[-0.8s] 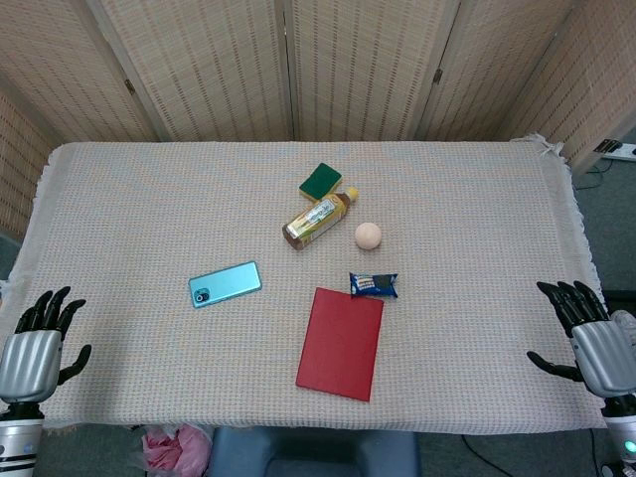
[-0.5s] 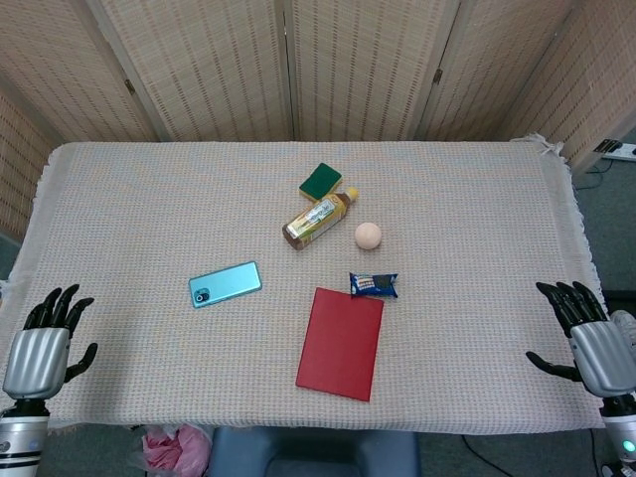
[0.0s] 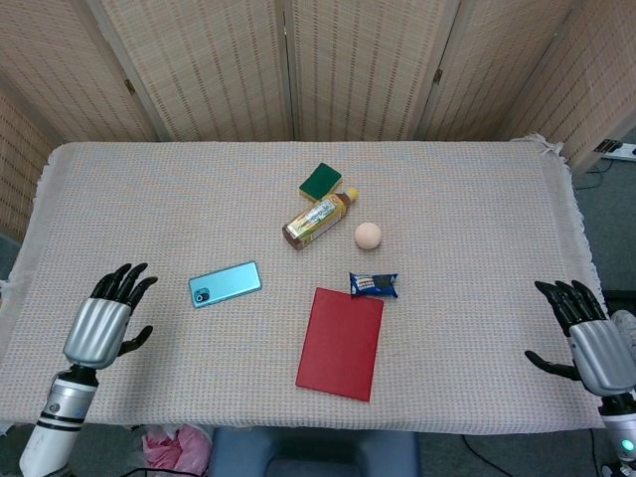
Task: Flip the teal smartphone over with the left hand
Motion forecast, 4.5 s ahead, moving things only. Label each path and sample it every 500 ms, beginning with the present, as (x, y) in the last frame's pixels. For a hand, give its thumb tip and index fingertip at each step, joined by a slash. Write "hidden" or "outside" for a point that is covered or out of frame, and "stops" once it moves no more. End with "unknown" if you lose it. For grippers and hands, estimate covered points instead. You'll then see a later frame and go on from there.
teal smartphone: (226, 284) (226, 284) (226, 284) (226, 284) (226, 284) (226, 284) (224, 281) (220, 291) (215, 296) (214, 296)
left robot hand: (150, 328)/(156, 279) (198, 318)/(209, 272) (228, 312)/(239, 269) (230, 309)/(235, 268) (230, 306)/(234, 265) (229, 302)/(231, 264) (225, 296)/(230, 263) (219, 293)/(226, 265) (215, 278)/(224, 247) (184, 277)/(182, 233)
right robot hand: (527, 353)/(536, 283) (529, 353)/(538, 284) (530, 353)/(539, 284) (531, 353)/(542, 283) (533, 353)/(544, 283) (534, 354)/(545, 285) (537, 356)/(549, 286) (538, 358)/(550, 288) (540, 360)/(553, 289) (545, 358)/(557, 289)

